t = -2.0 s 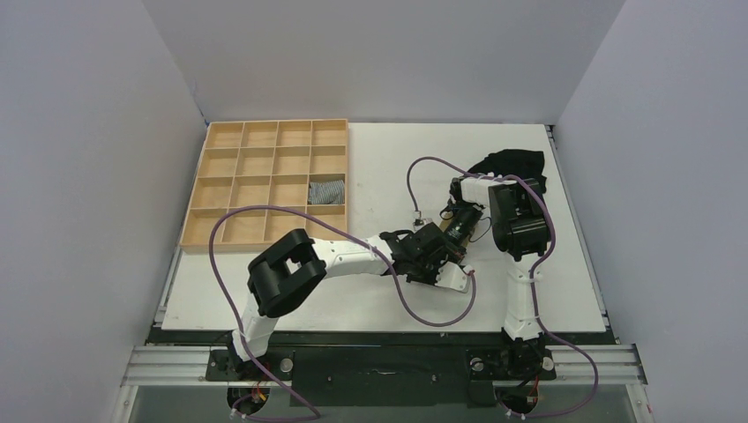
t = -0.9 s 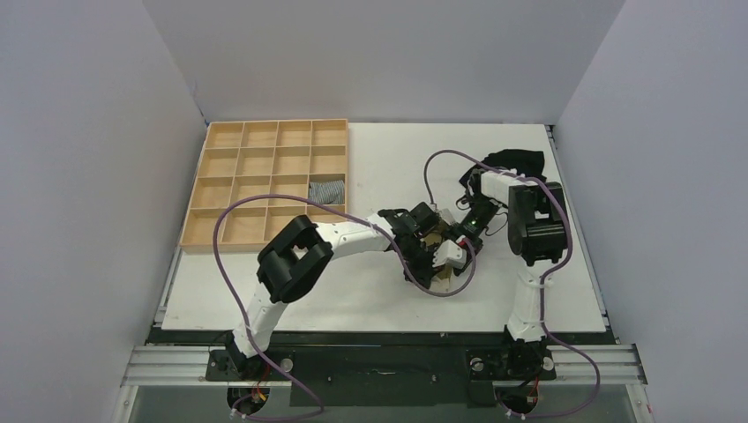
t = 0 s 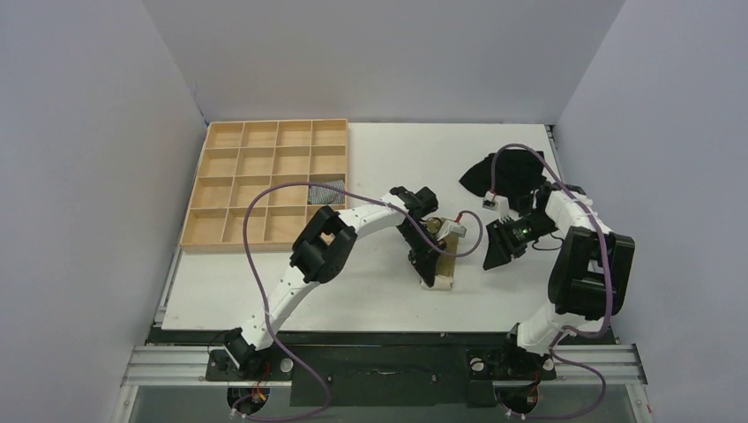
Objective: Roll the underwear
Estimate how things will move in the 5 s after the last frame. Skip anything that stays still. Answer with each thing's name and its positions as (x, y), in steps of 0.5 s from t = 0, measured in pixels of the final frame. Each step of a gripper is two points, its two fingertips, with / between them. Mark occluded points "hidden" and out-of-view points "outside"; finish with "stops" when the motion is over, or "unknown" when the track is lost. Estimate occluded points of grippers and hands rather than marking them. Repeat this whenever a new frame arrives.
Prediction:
robot's left gripper: (433, 286)/(433, 286) (436, 283)/(436, 283) (439, 280)/(439, 280) (439, 280)/(439, 280) (439, 280)/(439, 280) (436, 276)/(439, 274) (421, 255)/(428, 252) (380, 226)/(388, 224) (364, 232)/(374, 242) (408, 244)/(414, 272) (421, 245)/(423, 277)
robot's right gripper: (483, 268)/(487, 265) (484, 271)/(491, 264) (452, 279)/(457, 266) (446, 285)/(449, 271) (447, 285)/(449, 277) stops

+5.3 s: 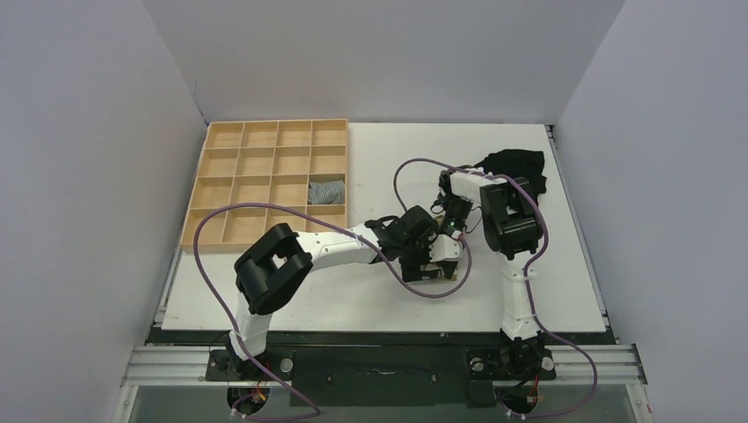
robot's left gripper: (422, 246)/(424, 276) (422, 257)/(423, 286) (430, 262)/(430, 290) (433, 265)/(433, 289) (435, 271)/(435, 276) (435, 274)/(435, 275) (432, 275)/(432, 275) (433, 271)/(433, 272) stops
robot's right gripper: (447, 279)/(447, 279) (448, 281)/(448, 280) (447, 279)/(447, 279) (446, 279)/(446, 279) (446, 279)/(446, 279) (445, 277)/(447, 276) (455, 254)/(459, 250) (468, 242)/(479, 234) (479, 224)/(506, 212) (473, 235)/(501, 221) (450, 273)/(463, 249)

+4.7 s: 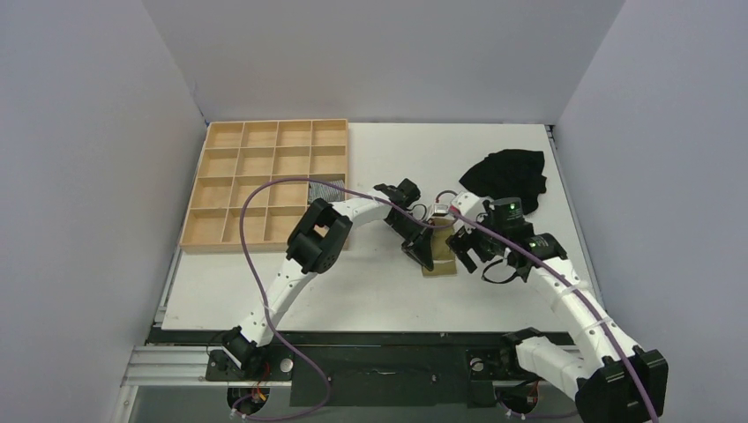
olive underwear with cream waistband: (441, 247) (441, 247) (441, 247) (440, 245) (434, 242) (430, 239) (427, 238) (428, 241) (431, 244) stops
robot's left gripper: (433, 270)/(433, 270) (433, 269)/(433, 269) (433, 269)/(433, 269) (432, 268)/(433, 267) (424, 258)/(431, 253) (414, 249)/(422, 245) (406, 248)/(414, 246) (383, 243)/(393, 245) (356, 240)/(367, 246) (380, 233)/(390, 252) (417, 247)/(422, 274)
robot's right gripper: (459, 256)/(480, 235) (447, 281)/(455, 258) (445, 280)/(449, 262) (445, 272)/(446, 268) (440, 269)/(440, 266) (430, 265)/(430, 262) (425, 266)/(425, 264) (434, 269)/(435, 267) (437, 272)/(438, 270) stops

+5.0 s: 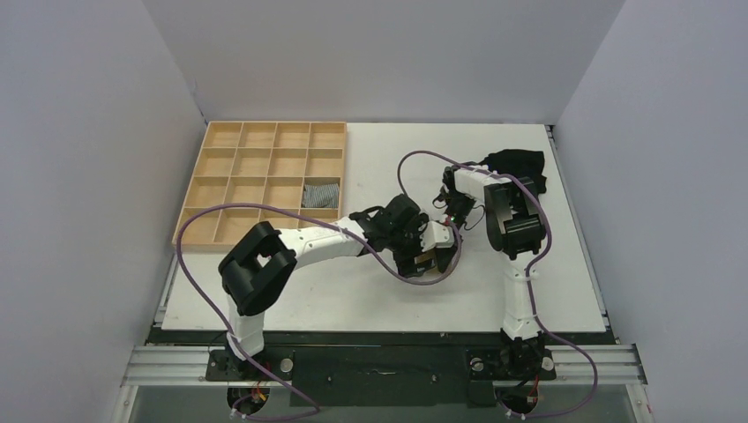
robot's left gripper: (418, 247)/(422, 274) (425, 257)/(426, 280) (429, 266)/(429, 268) (431, 269)/(431, 270) (430, 268)/(430, 269) (431, 265)/(431, 266) (432, 262)/(432, 262) (427, 271)/(427, 271) stops
robot's right gripper: (440, 273)/(441, 272) (441, 273)/(441, 273) (441, 273)/(442, 273) (442, 273)/(446, 270) (455, 263)/(459, 258) (479, 255)/(484, 250) (475, 265)/(483, 255) (452, 264)/(460, 247) (440, 278)/(445, 260) (441, 277)/(444, 263) (441, 271)/(442, 266)

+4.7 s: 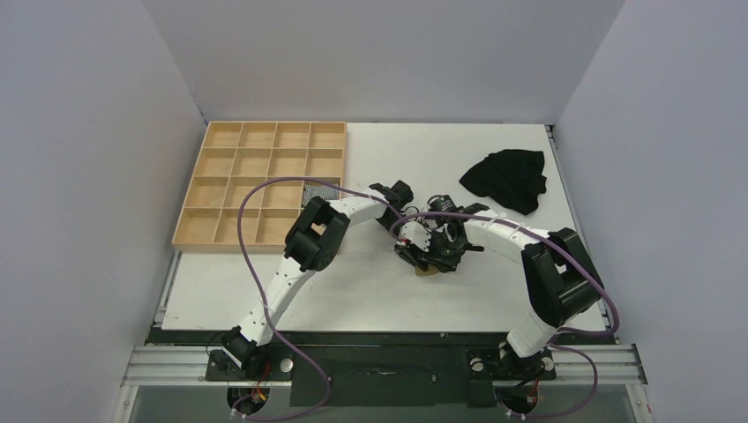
robot's left gripper: (426, 271)/(427, 271) (423, 269)/(428, 266) (406, 260)/(412, 257) (370, 237)/(377, 236) (365, 244)/(373, 251) (400, 246)/(405, 265) (414, 252)/(417, 275) (422, 256)/(423, 277) (426, 264)/(426, 265) stops
robot's right gripper: (441, 271)/(442, 266) (441, 271)/(442, 267) (432, 267)/(433, 263) (433, 266)/(434, 262) (434, 265)/(435, 262) (434, 265)/(435, 263) (436, 269)/(437, 268) (437, 269)/(437, 269) (437, 270)/(438, 269) (439, 267)/(443, 263) (454, 254)/(460, 249)

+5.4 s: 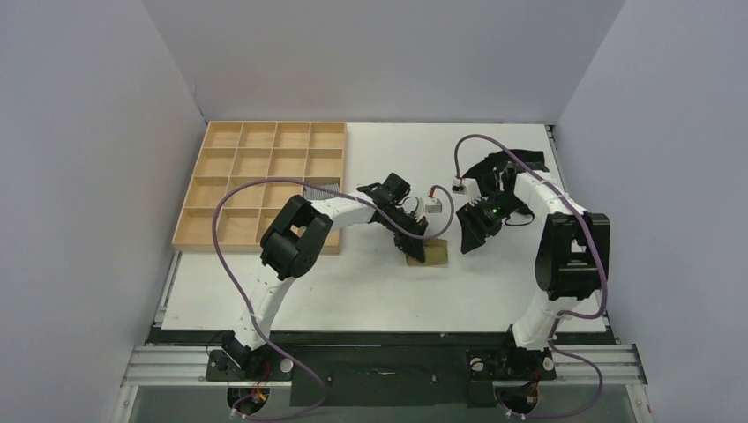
olive underwear with cream waistband: (427, 252) (423, 255) (419, 260) (418, 261) (417, 261) (417, 259) (414, 256) (410, 253) stops
robot's left gripper: (424, 260)/(424, 261) (419, 265)/(420, 265) (417, 268)/(418, 267) (417, 268)/(418, 268) (417, 268)/(417, 268) (414, 267)/(416, 266) (403, 263)/(410, 260) (397, 262)/(404, 259) (393, 259)/(402, 258) (389, 256)/(397, 257) (385, 250)/(390, 250)
robot's right gripper: (461, 252)/(470, 245) (448, 262)/(457, 246) (431, 274)/(436, 254) (427, 275)/(431, 255) (428, 271)/(430, 264) (428, 269)/(430, 264) (424, 265)/(425, 262) stops

